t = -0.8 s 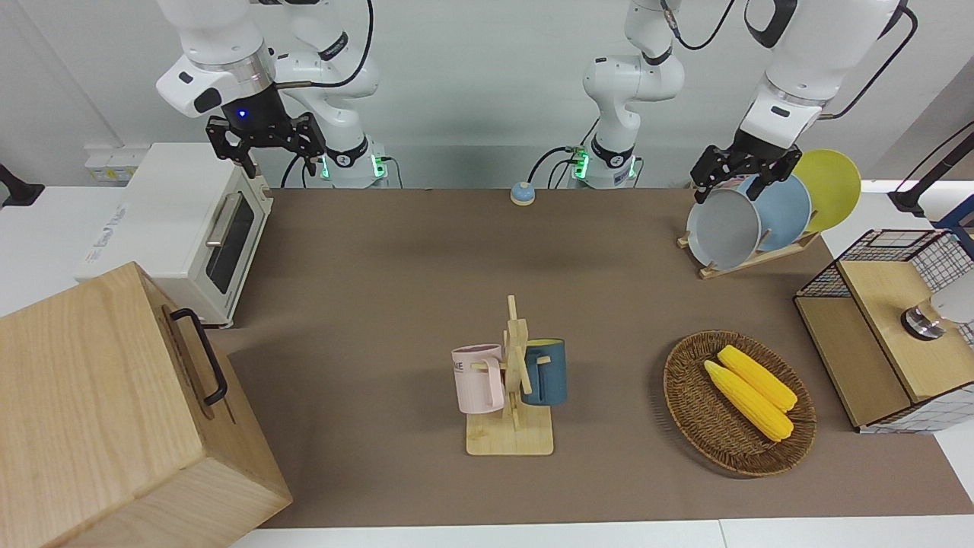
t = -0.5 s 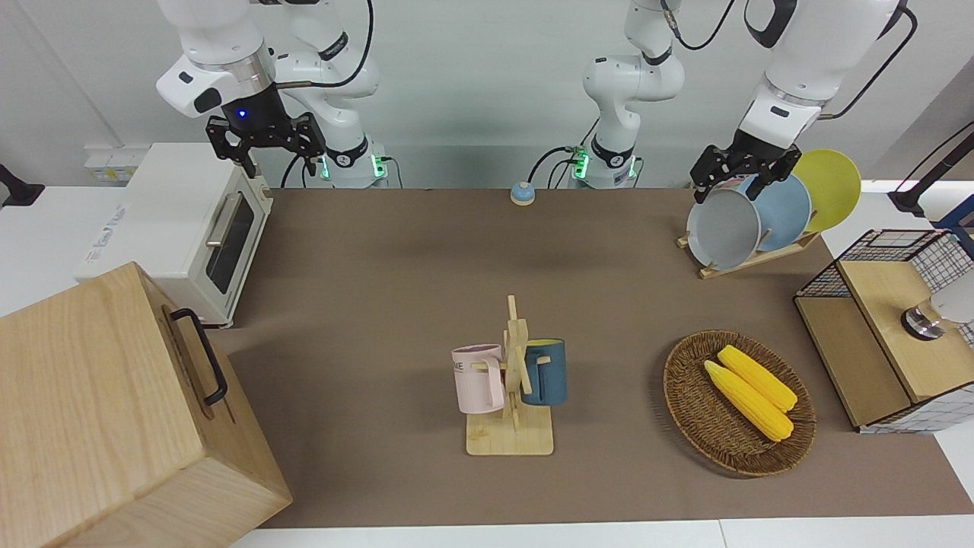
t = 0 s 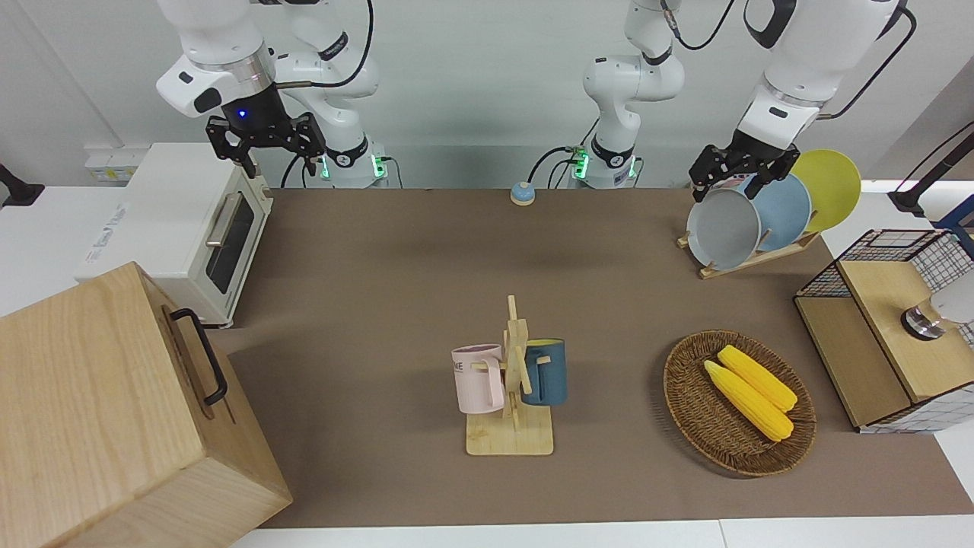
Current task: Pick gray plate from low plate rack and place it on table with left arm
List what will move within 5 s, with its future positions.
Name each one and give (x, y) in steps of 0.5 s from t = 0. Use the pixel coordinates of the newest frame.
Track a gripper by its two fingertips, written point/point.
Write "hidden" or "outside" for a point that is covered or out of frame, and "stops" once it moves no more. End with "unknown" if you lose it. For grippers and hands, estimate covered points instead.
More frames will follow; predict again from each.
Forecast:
gray plate: (723, 230) (723, 230) (723, 230) (723, 230) (723, 230) (723, 230) (722, 230) (721, 230) (725, 224) (730, 215) (741, 187)
robot's left gripper: (699, 199)/(747, 196) (703, 197)/(751, 192) (745, 180)/(793, 174) (750, 175)/(794, 168) (744, 196)/(783, 189) (732, 213)/(767, 206) (730, 216)/(748, 212) (732, 216)/(738, 215) (732, 215)/(737, 215) (741, 201)/(746, 201) (753, 173)/(758, 172)

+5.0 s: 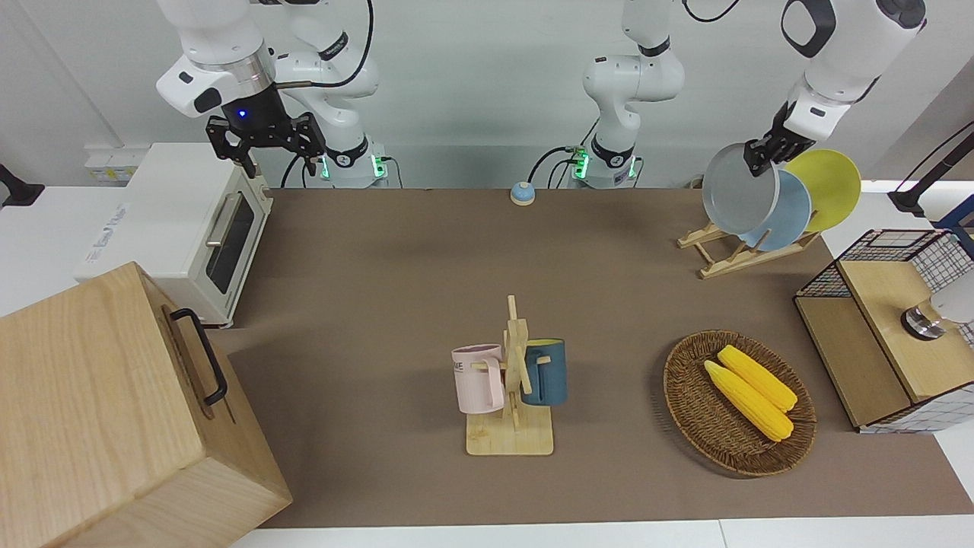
gray plate: (741, 187) (735, 164) (699, 183) (662, 204) (636, 226) (626, 233) (616, 240) (614, 244) (612, 255) stops
robot's left gripper: (753, 173)/(758, 172) (749, 149)/(755, 148) (716, 159)/(721, 159) (676, 195)/(681, 195) (651, 217)/(655, 217) (633, 228)/(637, 228) (629, 231)/(633, 231) (629, 233)/(637, 233) (623, 238)/(655, 236) (643, 240)/(682, 238) (670, 228)/(714, 225)

